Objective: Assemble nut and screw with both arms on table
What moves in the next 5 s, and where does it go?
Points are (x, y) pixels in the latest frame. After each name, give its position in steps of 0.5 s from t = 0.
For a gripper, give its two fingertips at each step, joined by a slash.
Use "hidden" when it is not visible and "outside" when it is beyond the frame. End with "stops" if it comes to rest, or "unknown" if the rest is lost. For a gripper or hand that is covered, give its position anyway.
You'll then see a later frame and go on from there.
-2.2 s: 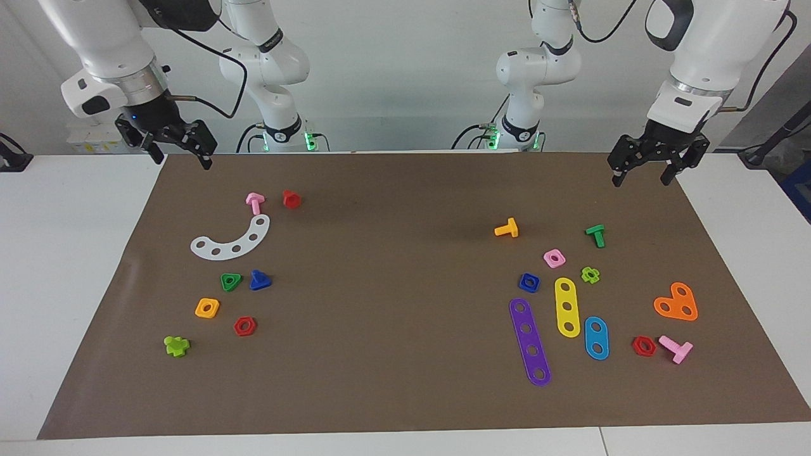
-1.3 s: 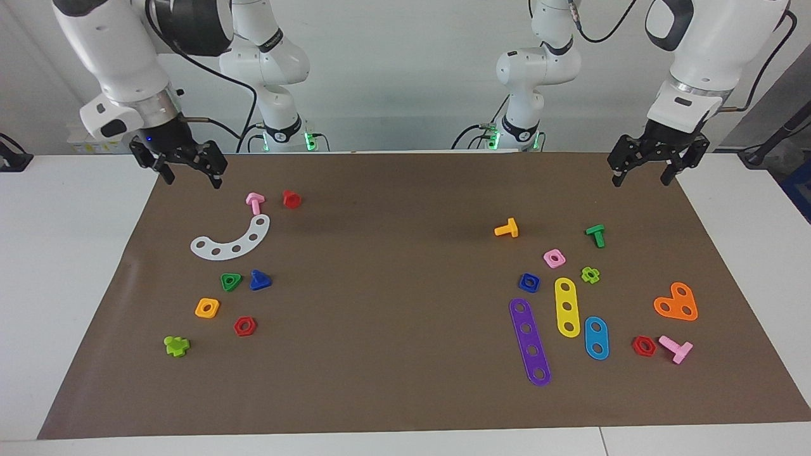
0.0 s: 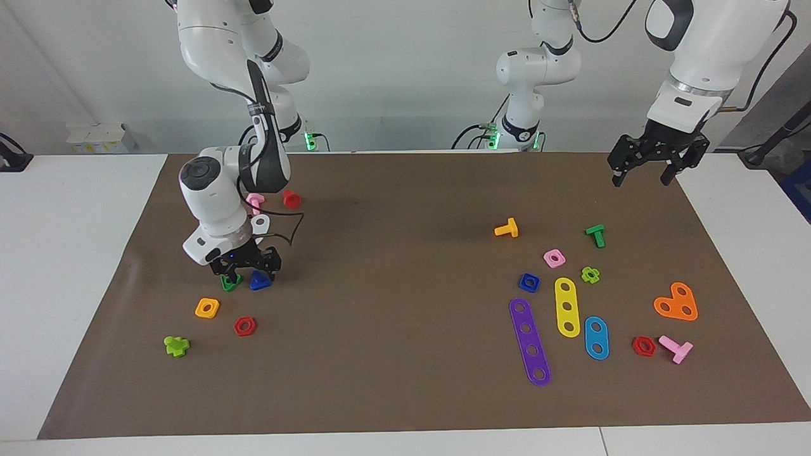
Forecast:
blue triangular-head screw: (260, 280) (260, 280) (260, 280) (260, 280) (282, 275) (305, 271) (366, 268) (406, 269) (416, 272) stops
robot's left gripper: (620, 182)/(665, 181) (620, 182)/(665, 181) (620, 182)/(665, 181) (620, 182)/(665, 181) (620, 182)/(665, 181) (620, 182)/(665, 181) (620, 182)/(665, 181) (620, 182)/(665, 181) (620, 182)/(665, 181) (617, 181)/(662, 179) (603, 180)/(646, 179)
robot's right gripper: (236, 280)/(270, 278) (246, 282)/(264, 280) (248, 281)/(263, 280) (250, 281)/(264, 280) (254, 280)/(261, 280) (290, 271)/(298, 272) (364, 268)/(372, 268) (408, 271)/(415, 271) (404, 273)/(421, 274) (361, 246)/(398, 251) (222, 216)/(263, 223)

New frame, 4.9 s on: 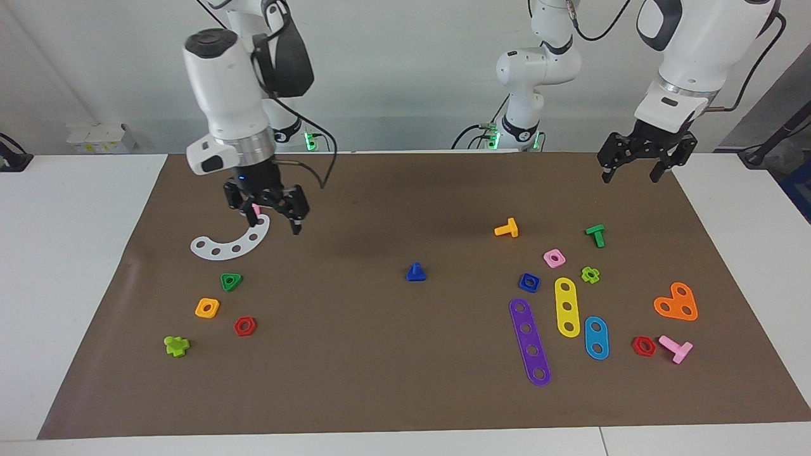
blue square nut: (528, 282) (528, 282) (528, 282) (528, 282) (528, 282) (528, 282) (528, 282) (527, 282) (522, 282) (475, 265) (435, 251)
robot's left gripper: (609, 179)/(654, 178) (581, 204)/(623, 205) (542, 258)/(580, 264) (527, 275)/(559, 285) (516, 276)/(545, 288) (516, 276)/(541, 287) (519, 278)/(538, 287) (521, 279)/(537, 287) (513, 280)/(530, 284) (465, 265)/(483, 265) (428, 251)/(446, 250)
robot's right gripper: (256, 225)/(296, 232) (166, 176)/(207, 184) (155, 168)/(197, 176) (162, 167)/(204, 175) (166, 169)/(208, 176) stops

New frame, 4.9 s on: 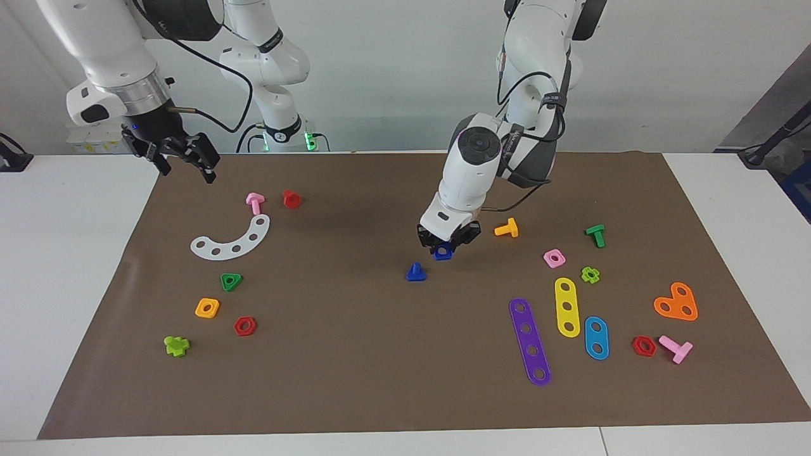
blue square nut: (441, 251) (418, 251) (411, 254) (413, 258) (415, 262) (416, 265) stops
robot's left gripper: (433, 252)/(451, 250) (409, 251)/(426, 250) (402, 255)/(419, 254) (403, 259)/(421, 257) (406, 262)/(423, 260) (407, 264)/(424, 262) (406, 264)/(424, 263) (400, 264)/(433, 262) (480, 294)/(516, 288) (591, 275)/(629, 271) (595, 209)/(636, 205)

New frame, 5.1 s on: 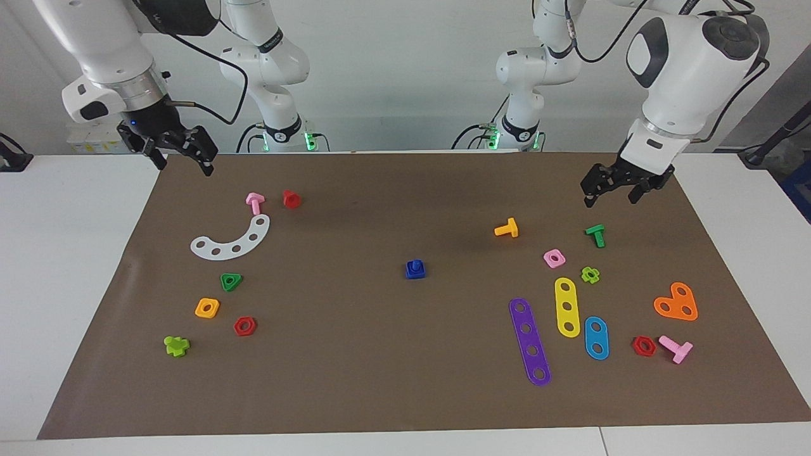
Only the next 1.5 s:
robot's left gripper: (591, 203)/(632, 199) (589, 200)/(631, 196) (603, 196)/(645, 192) (599, 179)/(642, 176)

